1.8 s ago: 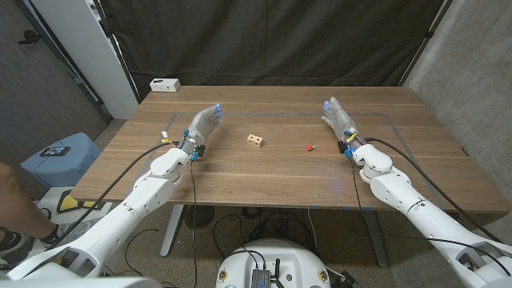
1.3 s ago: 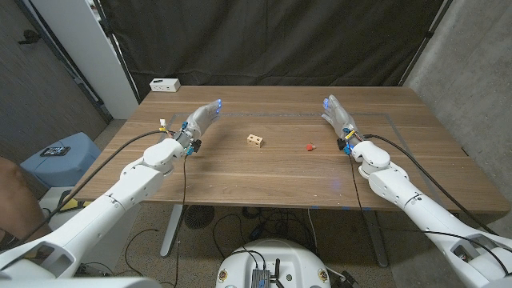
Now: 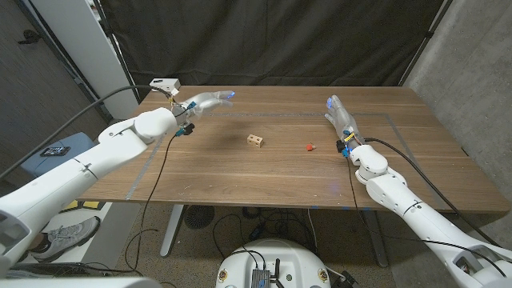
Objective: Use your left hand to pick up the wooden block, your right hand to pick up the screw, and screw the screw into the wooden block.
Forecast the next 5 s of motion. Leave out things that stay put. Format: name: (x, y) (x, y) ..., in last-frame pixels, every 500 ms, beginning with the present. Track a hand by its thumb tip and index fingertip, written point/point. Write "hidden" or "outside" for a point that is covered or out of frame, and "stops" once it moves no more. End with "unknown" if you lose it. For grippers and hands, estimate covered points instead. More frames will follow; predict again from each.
left hand: (231, 104)/(233, 94) (233, 110)/(238, 97) (234, 116)/(244, 100) (236, 122)/(248, 104) (239, 128)/(251, 109) (241, 133)/(254, 114) (243, 136)/(255, 119) (246, 139)/(256, 124) (246, 140)/(257, 125) (248, 141)/(257, 128) (249, 143)/(258, 131)

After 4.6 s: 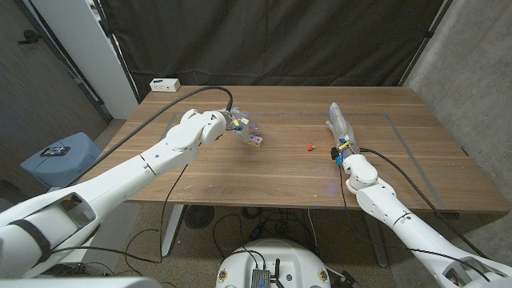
left hand: (248, 142)/(257, 129) (249, 143)/(258, 131) (250, 144)/(260, 133) (250, 145)/(261, 134) (249, 146)/(262, 135) stops

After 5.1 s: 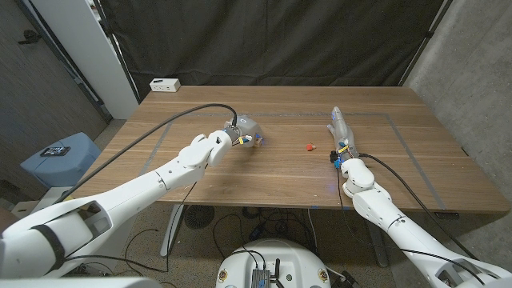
wooden block with holes: (256, 140) (257, 137) (258, 130) (260, 122) (264, 118) (270, 115) (274, 114) stops
left hand: (250, 146)/(261, 138) (251, 142)/(261, 134) (253, 135)/(262, 127) (255, 128)/(263, 119) (260, 124)/(267, 114) (266, 122)/(272, 111) (270, 122)/(276, 110) (271, 119)/(278, 108) stops
right hand: (328, 126)/(335, 108) (329, 125)/(336, 107) (330, 124)/(336, 106) (331, 123)/(336, 104) (332, 121)/(334, 103) (334, 119)/(332, 102) (326, 106)/(330, 102) (321, 108)/(328, 103) (318, 110)/(327, 103) (318, 114)/(327, 105) (318, 118)/(327, 106)

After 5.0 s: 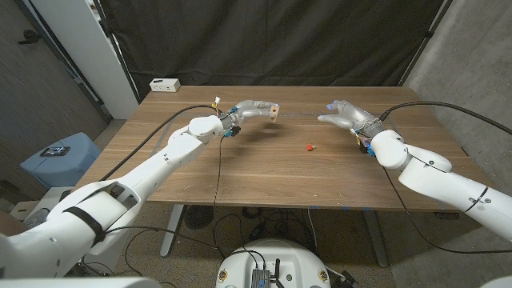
wooden block with holes: (274, 113) (274, 113) (274, 113) (275, 110) (278, 109) (281, 111) (283, 112) stops
left hand: (270, 115)/(277, 106) (271, 115)/(277, 106) (271, 115)/(278, 106) (272, 113)/(278, 102) (274, 112)/(280, 102) (278, 113)/(283, 103) (280, 115)/(286, 104) stops
right hand: (318, 118)/(327, 106) (317, 123)/(325, 109) (317, 128)/(320, 110) (318, 133)/(319, 114) (320, 137)/(320, 118) (320, 140)/(319, 121) (320, 143)/(317, 125) (318, 145)/(315, 127) (317, 146)/(312, 129) (315, 147)/(310, 130) (313, 149)/(307, 132)

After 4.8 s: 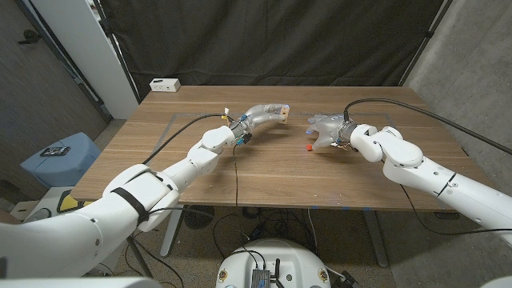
right hand: (314, 148)/(308, 131) (312, 149)/(307, 133) (311, 151)/(306, 136) (311, 152)/(306, 138) (311, 152)/(306, 138) stops

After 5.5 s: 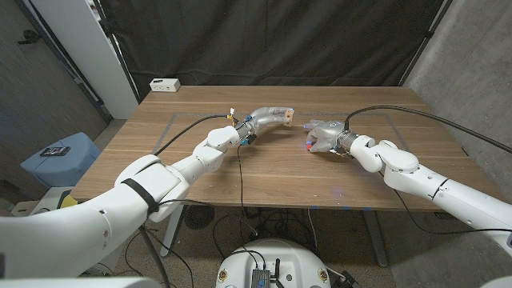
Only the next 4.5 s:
red-headed screw: (310, 146) (310, 146) (311, 146) (311, 146) (312, 144) (313, 142) (314, 138) (315, 133) (316, 127) (318, 122)
right hand: (310, 150)/(308, 143) (310, 150)/(309, 143) (310, 151)/(309, 143) (310, 151)/(309, 143) (310, 149)/(311, 141) (311, 146)/(312, 138) (312, 142)/(314, 134) (312, 137)/(315, 129) (313, 131)/(317, 124) (314, 126)/(318, 119)

